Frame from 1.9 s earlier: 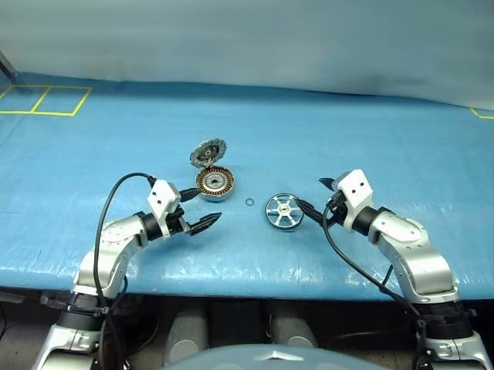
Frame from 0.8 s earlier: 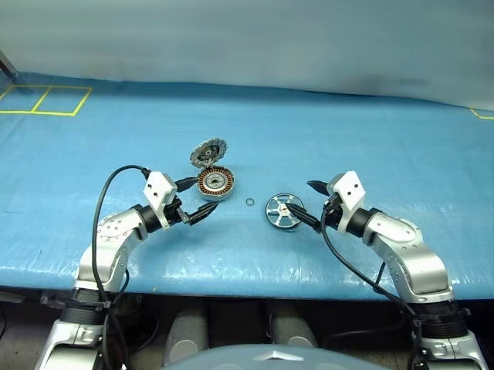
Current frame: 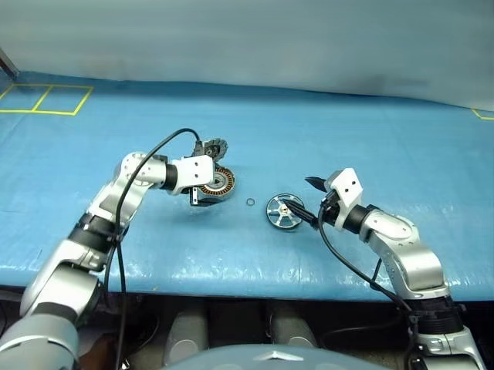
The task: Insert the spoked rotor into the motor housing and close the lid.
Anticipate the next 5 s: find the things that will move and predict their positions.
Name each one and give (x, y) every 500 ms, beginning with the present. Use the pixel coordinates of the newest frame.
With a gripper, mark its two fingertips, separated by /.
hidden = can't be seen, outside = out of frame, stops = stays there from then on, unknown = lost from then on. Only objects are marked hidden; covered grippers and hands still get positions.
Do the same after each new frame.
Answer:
motor housing with hinged lid: (213, 173) (213, 173) (213, 173) (213, 173) (213, 173) (213, 173) (213, 173) (213, 174) (214, 176) (225, 187) (225, 193)
left gripper: (219, 171)/(222, 200) (220, 166)/(198, 190) (225, 167)/(194, 190) (227, 173)/(192, 197) (230, 177)/(198, 201) (230, 178)/(199, 202) (228, 177)/(195, 201) (227, 180)/(199, 202) (228, 183)/(205, 202) (233, 193)/(210, 212) (235, 200)/(201, 225)
right gripper: (282, 200)/(304, 179) (284, 196)/(308, 177) (290, 193)/(317, 177) (289, 194)/(315, 177) (292, 197)/(319, 181) (294, 197)/(321, 181) (294, 197)/(321, 181) (295, 197)/(322, 181) (296, 197)/(323, 181) stops

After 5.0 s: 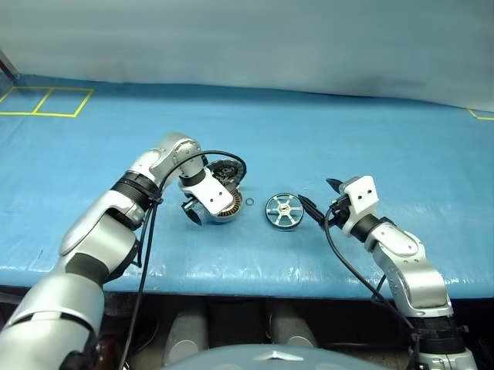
spoked rotor: (285, 212) (285, 212) (285, 212) (284, 212) (291, 205) (296, 203) (296, 203) (296, 203) hidden (296, 203) (296, 203)
left gripper: (235, 200)/(201, 225) (227, 197)/(212, 225) (219, 194)/(222, 225) (208, 202)/(219, 227) (207, 205)/(218, 229) (211, 206)/(222, 230) (210, 207)/(223, 232) (207, 203)/(220, 228) (204, 209)/(219, 233) (197, 212)/(213, 236) (196, 209)/(212, 234)
right gripper: (298, 194)/(326, 180) (279, 198)/(306, 181) (261, 201)/(286, 183) (237, 223)/(259, 203) (247, 216)/(270, 200) (256, 200)/(279, 184) (248, 187)/(271, 172) (243, 181)/(267, 165) (239, 181)/(262, 166) (236, 191)/(259, 177) (239, 193)/(262, 182)

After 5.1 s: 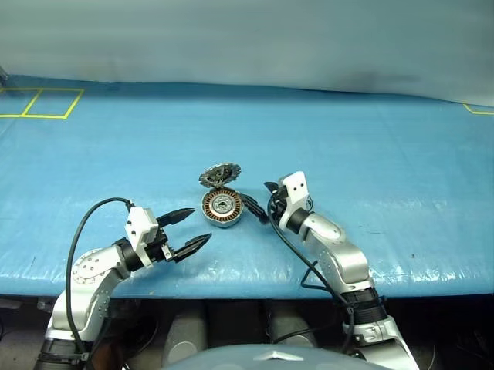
motor housing with hinged lid: (222, 197) (222, 197) (222, 197) (222, 197) (222, 197) (222, 197) (205, 201) stops
small metal ring: hidden (246, 202) (246, 202) (246, 202) (246, 202) (246, 202) (244, 202) (244, 202) (244, 202) (243, 211) (218, 203)
spoked rotor: (296, 203) (306, 197) (310, 196) stops
left gripper: (196, 209)/(212, 234) (199, 207)/(216, 230) (198, 206)/(215, 230) (196, 207)/(213, 230) (194, 206)/(212, 229) (194, 206)/(211, 228) (191, 205)/(208, 231) (190, 207)/(207, 232) (189, 205)/(207, 231) (190, 205)/(208, 230) (183, 207)/(203, 229)
right gripper: (239, 193)/(263, 183) (263, 192)/(289, 181) (258, 189)/(283, 178) (246, 188)/(271, 175) (243, 191)/(267, 178) (242, 193)/(265, 180) (224, 210)/(246, 194) (232, 207)/(254, 191) (237, 204)/(247, 197) (239, 213)/(245, 206) (215, 207)/(220, 200)

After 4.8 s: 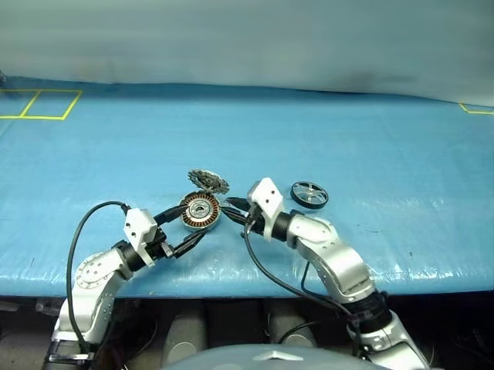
small metal ring: (225, 203) (209, 203) (198, 206) (198, 206) (197, 206) (196, 204) (197, 206) (196, 207) (193, 207) (193, 205) (225, 208)
left gripper: (189, 205)/(208, 229) (174, 210)/(195, 230) (173, 208)/(195, 229) (173, 207)/(196, 228) (174, 206)/(197, 227) (174, 206)/(198, 227) (176, 208)/(199, 228) (177, 209)/(200, 229) (177, 210)/(200, 230) (177, 211)/(200, 232) (181, 209)/(203, 231)
right gripper: (220, 207)/(226, 200) (208, 207)/(211, 200) (196, 209)/(200, 202) (196, 209)/(199, 202) (195, 208)/(199, 203) (194, 207)/(198, 201) (194, 209)/(198, 203) (194, 209)/(197, 203) (191, 210)/(195, 204) (191, 207)/(195, 201) (223, 209)/(227, 205)

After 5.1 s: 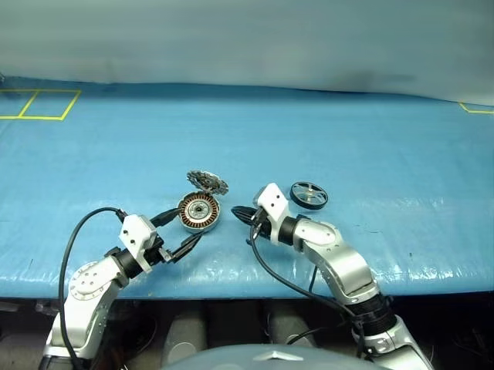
small metal ring: (233, 209) (231, 226) (245, 225) (243, 226) (246, 201) (213, 193) (200, 201) (199, 207) stops
left gripper: (181, 208)/(204, 231) (178, 204)/(199, 227) (178, 204)/(198, 227) (181, 208)/(200, 230) (181, 209)/(201, 231) (180, 211)/(199, 234) (175, 215)/(196, 236) (174, 216)/(196, 237) (178, 213)/(199, 235) (182, 210)/(202, 234) (183, 210)/(204, 233)
right gripper: (231, 210)/(235, 207) (229, 228)/(233, 224) (244, 226)/(248, 222) (240, 227)/(245, 223) (244, 203)/(248, 199) (211, 195)/(215, 191) (198, 203)/(202, 199) (208, 207)/(211, 202) (237, 202)/(240, 197) (266, 197)/(269, 193) (302, 186)/(314, 176)

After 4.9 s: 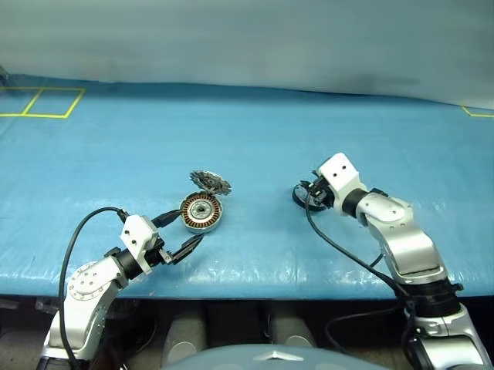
spoked rotor: (310, 197) (317, 200) (314, 203) (315, 203) (314, 203) (306, 200) (299, 198) (299, 196) stops
right gripper: (299, 183)/(312, 172) (314, 198)/(323, 190) (310, 203)/(320, 198) (311, 210)/(323, 203) (310, 213)/(322, 206) (293, 209)/(304, 202) (283, 206)/(293, 200) (283, 204)/(298, 196) (283, 203)/(303, 193) (285, 200)/(308, 190) (287, 197)/(308, 191)

